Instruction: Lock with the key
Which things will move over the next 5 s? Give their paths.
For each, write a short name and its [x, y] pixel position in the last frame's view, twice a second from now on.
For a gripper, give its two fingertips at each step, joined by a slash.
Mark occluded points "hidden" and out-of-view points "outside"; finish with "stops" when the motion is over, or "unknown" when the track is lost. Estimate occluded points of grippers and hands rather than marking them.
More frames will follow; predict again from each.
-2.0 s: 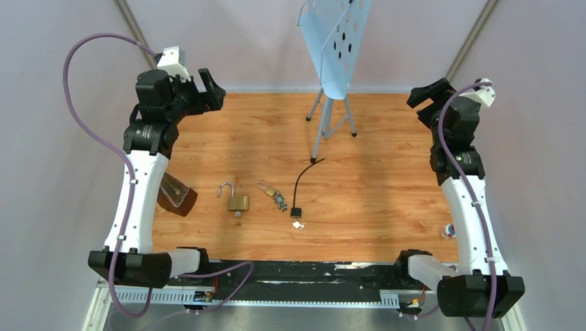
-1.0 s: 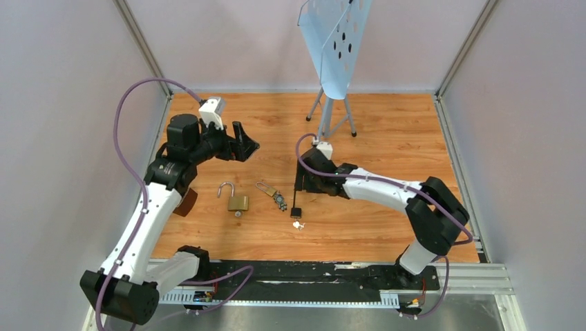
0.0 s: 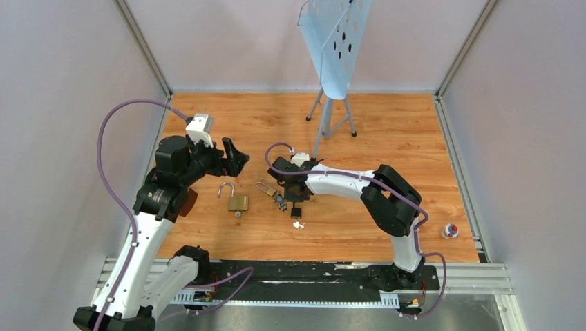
black cable lock: [300, 191] [296, 180] [291, 176] [288, 176] [288, 176] [288, 174] [286, 172] [289, 170] stops
small silver keys: [299, 225] [289, 211] [281, 204] [278, 203] [278, 202] [274, 202] [269, 201] [262, 199] [257, 198] [253, 196] [252, 192]
robot's left gripper: [224, 152]/[247, 156] [246, 185]/[263, 186] [265, 191]/[278, 192] [270, 188]/[280, 188] [275, 193]/[285, 193] [281, 192]/[283, 192] [277, 197]/[279, 197] [272, 189]/[274, 190] [269, 187]/[271, 190] [267, 185]/[268, 188] [266, 183]/[267, 186]
robot's right gripper: [294, 199]/[295, 199] [291, 181]/[292, 182] [284, 177]/[285, 177] [282, 177]/[283, 178] [282, 177]/[283, 177] [282, 176]/[283, 176] [278, 171]/[298, 182] [324, 169]/[332, 169] [310, 174]/[323, 159] [316, 170]/[329, 156] [320, 173]/[328, 164]

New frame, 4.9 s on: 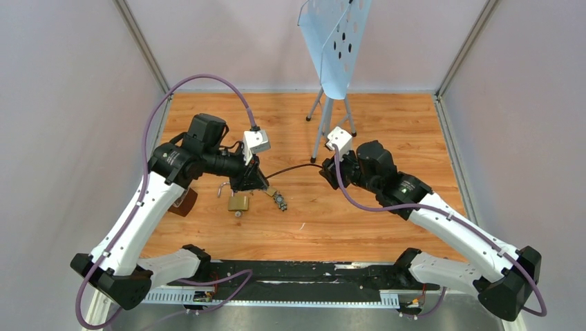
black cable lock: [291, 171] [293, 163] [296, 153] [295, 145] [294, 140] [294, 138] [293, 136] [292, 133] [289, 130] [287, 127] [278, 125]
small silver keys: [252, 192] hidden [266, 184] [273, 177] [278, 171] hidden hidden hidden hidden [279, 156] [272, 162]
robot's left gripper: [266, 184]/[267, 187] [267, 181]/[268, 184] [279, 170]/[280, 173] [289, 154]/[290, 158] [290, 160]/[291, 163] [290, 154]/[291, 158] [290, 153]/[291, 157] [288, 148]/[290, 152] [288, 147]/[289, 149] [286, 140]/[288, 143] [277, 144]/[279, 146]
robot's right gripper: [320, 172]/[328, 164] [323, 170]/[326, 167] [313, 155]/[314, 154] [297, 137]/[298, 137] [292, 135]/[293, 135] [293, 135]/[294, 134] [292, 134]/[293, 133] [291, 135]/[292, 134] [286, 134]/[287, 133] [285, 128]/[286, 127] [277, 138]/[284, 135]

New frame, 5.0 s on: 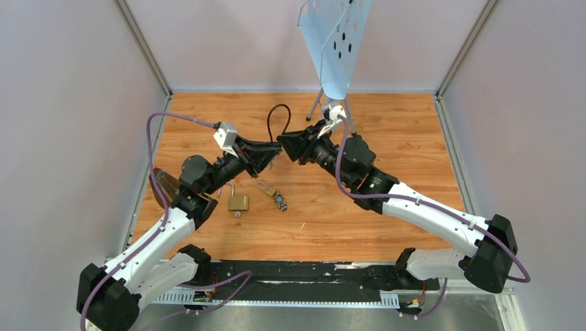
black cable lock: [278, 125] [278, 121] [269, 103] [266, 98] [265, 98] [265, 106] [268, 136] [269, 134] [269, 129] [264, 127] [264, 129]
small silver keys: [272, 162] [273, 159] [272, 142] [271, 140] [271, 140] [269, 149] [267, 175] [268, 173] [269, 167] stops
robot's left gripper: [277, 144]/[279, 146] [277, 143]/[279, 145] [274, 123]/[275, 123] [274, 118]/[275, 119] [273, 119]/[273, 121] [272, 124]/[272, 125] [273, 160]/[273, 162] [273, 159]/[272, 161] [274, 151]/[273, 153] stops
robot's right gripper: [278, 137]/[284, 134] [276, 138]/[296, 127] [287, 139]/[296, 135] [274, 150]/[282, 141] [274, 151]/[279, 142] [271, 156]/[275, 142] [269, 196]/[269, 178] [267, 186]/[268, 169] [263, 175]/[265, 165] [263, 172]/[264, 162] [265, 170]/[265, 161]

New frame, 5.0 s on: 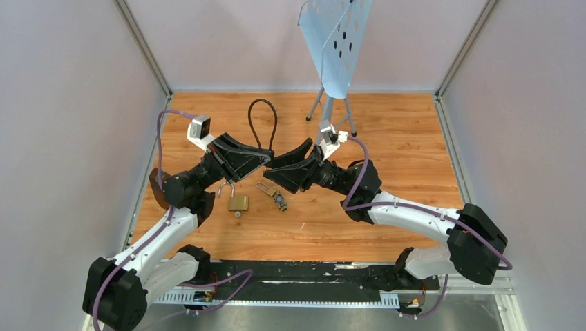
black cable lock: [264, 129] [264, 129] [264, 129] [264, 129] [260, 125] [254, 119] [265, 127] [276, 136] [279, 141] [281, 144] [279, 146]
small silver keys: [267, 167] [267, 168] [267, 168] [266, 168] [262, 171] [259, 162] [263, 170] [268, 178] [269, 181] [272, 183] [274, 185]
robot's left gripper: [271, 152]/[269, 154] [270, 151]/[269, 153] [270, 151]/[269, 153] [270, 153]/[269, 155] [268, 147]/[268, 149] [261, 139]/[262, 139] [264, 146]/[266, 146] [276, 160]/[276, 161] [278, 168]/[278, 169] [278, 166]/[276, 176] [279, 167]/[280, 174]
robot's right gripper: [264, 170]/[264, 161] [263, 171]/[262, 162] [263, 173]/[262, 162] [262, 169]/[262, 164] [261, 162]/[261, 161] [257, 153]/[258, 153] [280, 167]/[297, 155] [271, 160]/[284, 146] [266, 151]/[271, 140] [268, 148]/[268, 147] [266, 154]/[266, 153]

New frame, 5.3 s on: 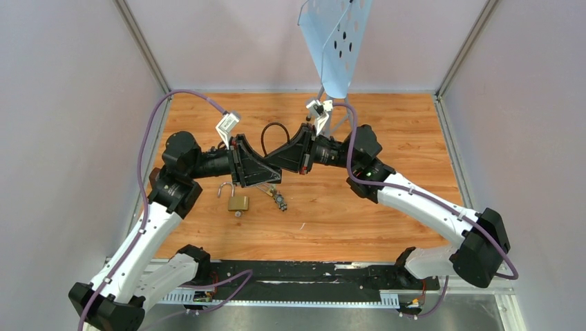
black cable lock: [275, 150] [275, 151] [272, 146] [264, 134] [257, 124] [258, 124] [262, 130] [264, 134] [265, 138] [266, 142] [260, 137]
small silver keys: [272, 187] [272, 187] [273, 184] [273, 172] [273, 162] [275, 162] [277, 168] [278, 173] stops
robot's left gripper: [280, 171]/[280, 175] [281, 173]/[281, 174] [281, 167]/[282, 168] [277, 155]/[278, 156] [272, 140]/[273, 141] [275, 141]/[275, 142] [276, 142]/[277, 144] [281, 151]/[281, 153] [276, 147]/[277, 148] [279, 157]/[280, 157] [274, 147]/[275, 149]
robot's right gripper: [264, 157]/[264, 157] [263, 158]/[264, 157] [277, 169]/[283, 156] [285, 169]/[286, 168] [277, 169]/[281, 161] [271, 163]/[272, 153] [268, 161]/[268, 160] [275, 171]/[275, 170] [269, 165]/[270, 164] [274, 176]/[275, 175] [279, 204]/[283, 195]

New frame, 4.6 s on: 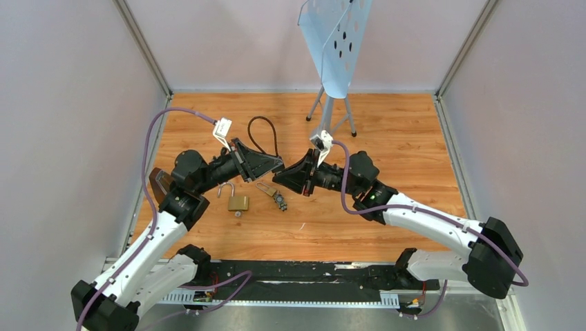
robot's left gripper: [279, 157]/[280, 158] [274, 149]/[275, 151] [278, 159]/[278, 161] [278, 163]/[279, 166] [278, 160]/[278, 162] [282, 162]/[282, 164] [284, 170]/[285, 172] [283, 161]/[284, 162] [275, 143]/[276, 144] [279, 156]/[280, 158] [280, 159]/[280, 161]
robot's right gripper: [274, 178]/[275, 176] [280, 204]/[285, 191] [277, 184]/[282, 171] [271, 180]/[274, 163] [269, 175]/[270, 171] [277, 181]/[277, 179] [283, 186]/[283, 184] [282, 191]/[286, 180] [291, 190]/[300, 170] [276, 178]/[282, 159] [275, 174]/[277, 164]

